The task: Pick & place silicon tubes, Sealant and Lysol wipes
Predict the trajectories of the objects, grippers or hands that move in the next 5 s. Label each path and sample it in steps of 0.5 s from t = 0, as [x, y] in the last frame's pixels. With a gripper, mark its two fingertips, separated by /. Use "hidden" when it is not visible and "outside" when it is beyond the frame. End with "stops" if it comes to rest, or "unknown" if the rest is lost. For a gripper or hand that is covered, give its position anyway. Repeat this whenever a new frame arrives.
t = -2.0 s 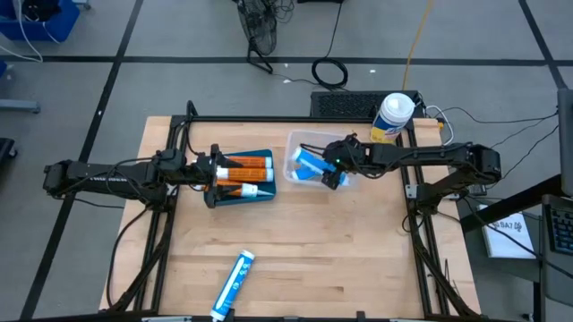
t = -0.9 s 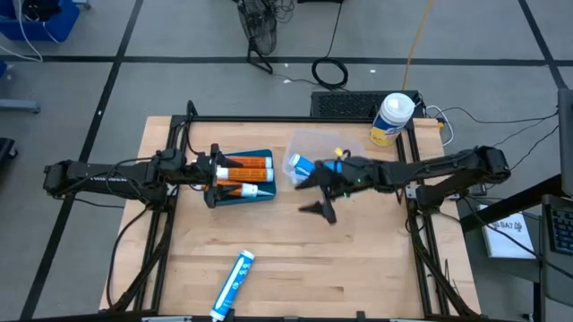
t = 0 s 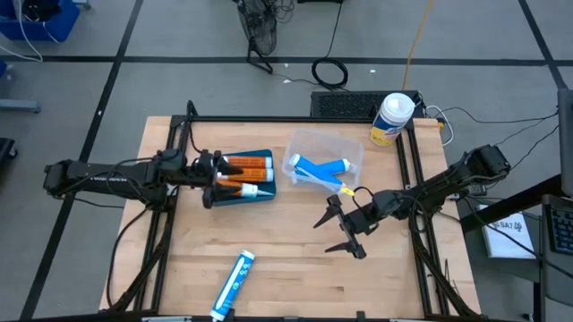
blue silicone tube: [232, 285] [232, 285] [232, 286] [232, 286] [232, 287] [231, 290] [229, 265] [238, 253] [265, 255] [268, 246] [264, 235]
robot's left gripper: [245, 172]/[242, 188] [258, 233]/[254, 250] [240, 268]/[250, 285] [222, 283]/[237, 297] [221, 288]/[236, 299] [213, 300]/[221, 311] [215, 277]/[222, 288] [233, 251]/[238, 265] [265, 257]/[264, 272] [279, 262]/[275, 276] [290, 254]/[285, 269]
robot's right gripper: [323, 251]/[313, 228] [325, 254]/[315, 232] [335, 249]/[324, 227] [334, 249]/[325, 227] [335, 249]/[325, 227] [335, 249]/[325, 227] [322, 227]/[319, 204] stops

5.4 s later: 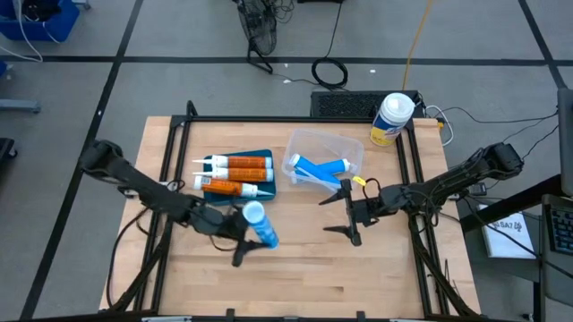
blue silicone tube: [261, 225] [242, 204] [211, 174] [184, 148] [195, 152] [225, 171] [258, 189] [286, 201] [293, 201] stops
robot's left gripper: [276, 231]/[274, 246] [254, 206]/[256, 220] [226, 178]/[230, 189] [202, 150]/[210, 156] [205, 148]/[214, 153] [241, 175]/[245, 185] [267, 195]/[270, 207] [290, 202]/[292, 216] [292, 201]/[295, 215] stops
robot's right gripper: [321, 227]/[318, 204] [316, 209]/[317, 187] [315, 195]/[320, 174] [315, 195]/[320, 174] [315, 188]/[320, 168] [314, 200]/[312, 181] [310, 209]/[306, 188] [298, 210]/[293, 187] [291, 214]/[286, 192] stops

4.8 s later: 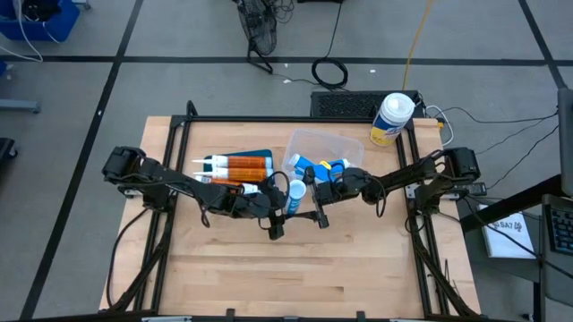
robot's left gripper: [293, 199]/[296, 213] [293, 199]/[296, 213] [293, 200]/[296, 213] [292, 193]/[298, 215] [292, 195]/[297, 214] [279, 193]/[282, 213] [250, 185]/[252, 205] [229, 172]/[230, 193] [225, 173]/[223, 192] [227, 174]/[226, 193] [228, 176]/[228, 193]

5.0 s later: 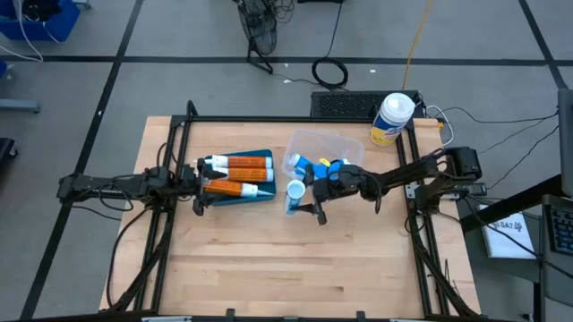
blue silicone tube: [294, 199] [292, 169] [294, 144] [309, 138] [319, 142] [323, 151] [324, 156] [325, 159] stops
robot's right gripper: [287, 207]/[284, 193] [287, 184]/[285, 167] [285, 147]/[289, 132] [302, 140]/[307, 127] [315, 150]/[320, 139] [318, 158]/[322, 148] [319, 163]/[323, 152] [317, 165]/[321, 155] [317, 167]/[323, 153] [325, 153]/[331, 137] [350, 156]/[357, 141]

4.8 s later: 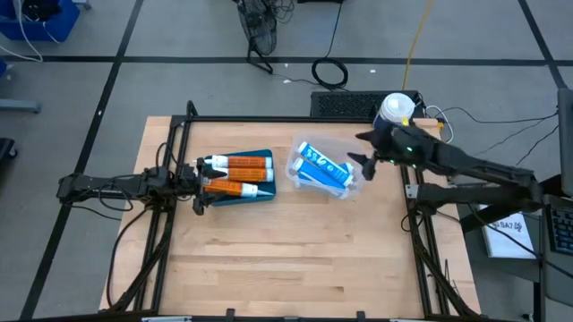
robot's right gripper: [346, 152]/[353, 136] [356, 161]/[362, 146] [355, 169]/[360, 154] stops

